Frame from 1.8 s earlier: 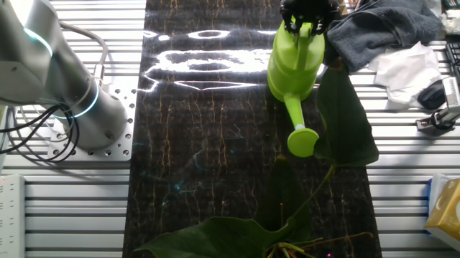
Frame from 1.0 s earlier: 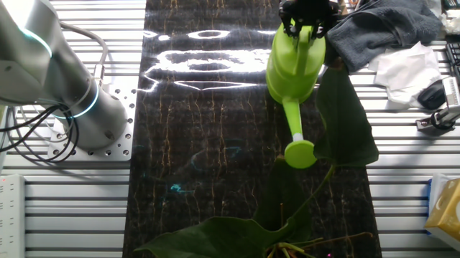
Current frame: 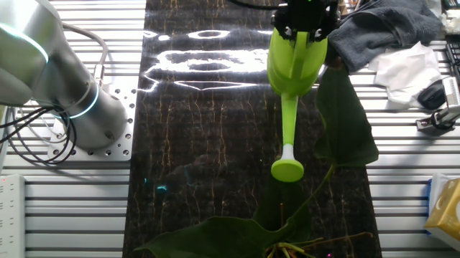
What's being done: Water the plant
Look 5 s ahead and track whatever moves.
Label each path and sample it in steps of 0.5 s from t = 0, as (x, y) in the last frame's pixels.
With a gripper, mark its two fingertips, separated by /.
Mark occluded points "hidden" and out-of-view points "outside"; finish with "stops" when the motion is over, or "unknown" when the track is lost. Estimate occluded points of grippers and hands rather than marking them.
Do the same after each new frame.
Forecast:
green watering can: (294, 85) (293, 85) (295, 84) (296, 83) (297, 81) (296, 79) (293, 79) (292, 77) (292, 75) stops
gripper: (294, 45)/(302, 45) (294, 42)/(302, 43) (294, 41)/(303, 42) (294, 40)/(303, 40) (294, 38)/(303, 38) (293, 36)/(302, 37) (292, 34)/(301, 34) (291, 32)/(300, 32) stops

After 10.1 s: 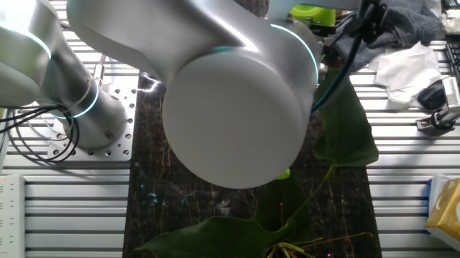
green watering can: (297, 72) (296, 72) (295, 72) (294, 75) (294, 77) (294, 79) (292, 80) (291, 80) (293, 76) (295, 73) (296, 70)

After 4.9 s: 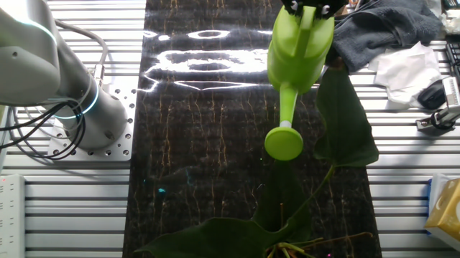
gripper: (299, 22)/(308, 23) (299, 19)/(307, 21) (297, 20)/(305, 22) (297, 21)/(305, 22) (297, 22)/(304, 23) (295, 27)/(303, 28) (298, 31)/(306, 33) (299, 36)/(307, 37) (299, 39)/(306, 40) (300, 43)/(307, 44) (301, 44)/(308, 44)

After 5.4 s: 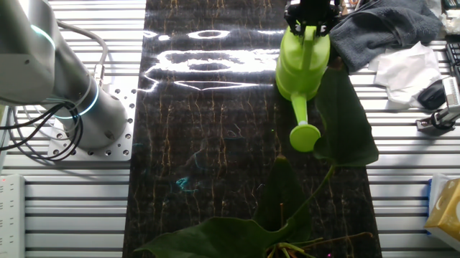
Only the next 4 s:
gripper: (303, 44)/(310, 44) (306, 44)/(313, 44) (308, 45)/(315, 44) (307, 45)/(314, 45) (305, 47)/(312, 47) (305, 47)/(312, 47) (305, 48)/(312, 48) (303, 47)/(315, 47) (296, 39)/(328, 39)

